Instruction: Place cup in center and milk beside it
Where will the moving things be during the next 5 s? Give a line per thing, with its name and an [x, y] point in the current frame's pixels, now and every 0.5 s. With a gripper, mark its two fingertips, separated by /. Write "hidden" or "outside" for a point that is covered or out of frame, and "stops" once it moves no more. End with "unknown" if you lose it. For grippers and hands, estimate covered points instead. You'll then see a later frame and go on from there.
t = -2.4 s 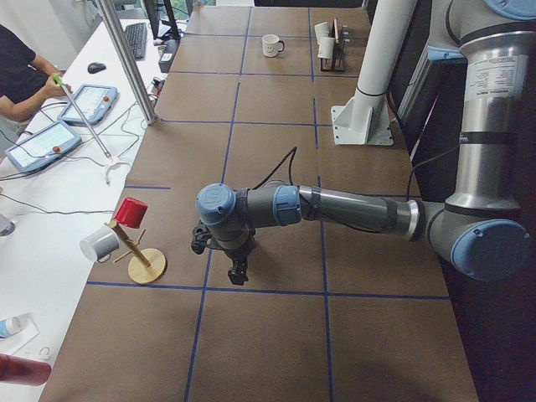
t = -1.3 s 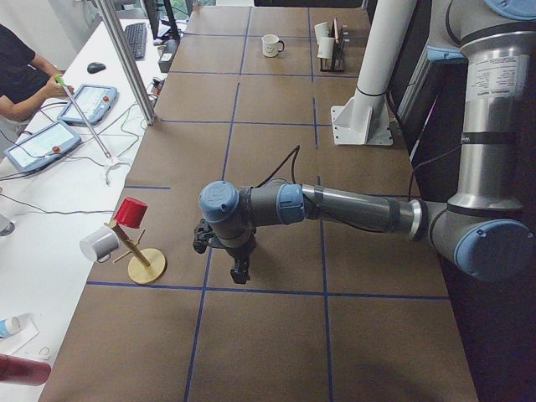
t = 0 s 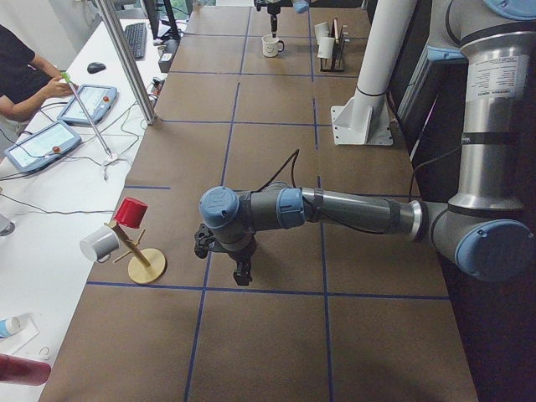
white mug with dark handle: [271, 45] [270, 46] [267, 55] [262, 82] [257, 101] [256, 105] [253, 108] stops
left gripper: [242, 285]/[245, 278] [241, 283]/[243, 277] [239, 282]/[242, 275] [238, 281]/[241, 274] [237, 281]/[240, 274] [237, 281]/[240, 274] [237, 281]/[240, 274] [233, 269]/[236, 263] [228, 256]/[231, 249] [222, 242]/[226, 236] [225, 233]/[228, 226]
right gripper: [275, 39]/[275, 35] [270, 40]/[270, 36] [266, 49]/[266, 45] [261, 76]/[261, 72] [257, 94]/[257, 91] [255, 99]/[255, 95] [252, 102]/[252, 98] [251, 92]/[251, 88] [249, 79]/[249, 76] [247, 66]/[247, 63] [249, 64]/[249, 60]

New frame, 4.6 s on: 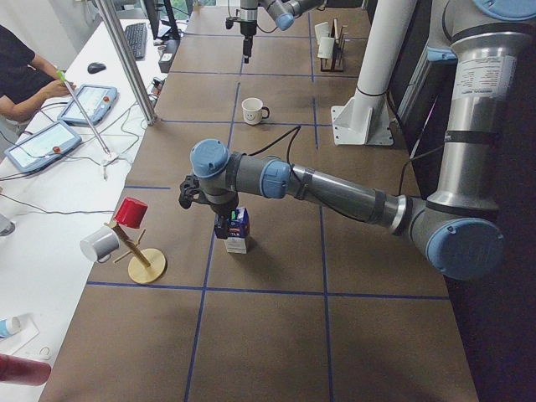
blue and white milk carton: [237, 231] [237, 231] [237, 231] [232, 211] [229, 173] [240, 147] [250, 121] [252, 116] stops
left gripper: [221, 239]/[224, 232] [227, 231]/[229, 224] [232, 224]/[234, 217] [231, 199]/[232, 193] [228, 161]/[229, 156] [239, 134]/[240, 129] [250, 106]/[250, 102] [252, 101]/[252, 97] [251, 100]/[251, 96] [251, 100]/[251, 95] [248, 114]/[248, 108]
right gripper: [246, 63]/[247, 59] [250, 64]/[250, 60] [254, 65]/[254, 61] [256, 66]/[256, 63] [258, 67]/[258, 64] [259, 68]/[259, 65] [260, 69]/[260, 65] [261, 69]/[261, 65] [261, 69]/[261, 65] [262, 68]/[262, 64] [262, 58]/[262, 54]

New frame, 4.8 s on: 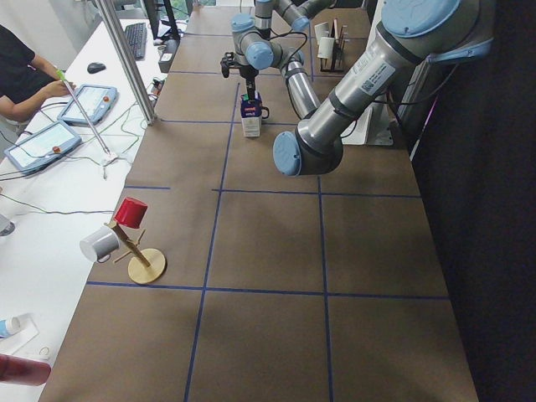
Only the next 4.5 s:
left gripper: [251, 100]/[251, 94] [243, 131]/[245, 125] [236, 162]/[239, 156] [223, 204]/[227, 198] [208, 250]/[214, 243] [211, 260]/[216, 252] [219, 260]/[223, 253] [223, 258]/[227, 252] [225, 256]/[229, 249] [226, 255]/[230, 248]
right gripper: [263, 67]/[263, 64] [261, 47]/[261, 44] [259, 27]/[259, 23] outside outside outside outside outside outside outside

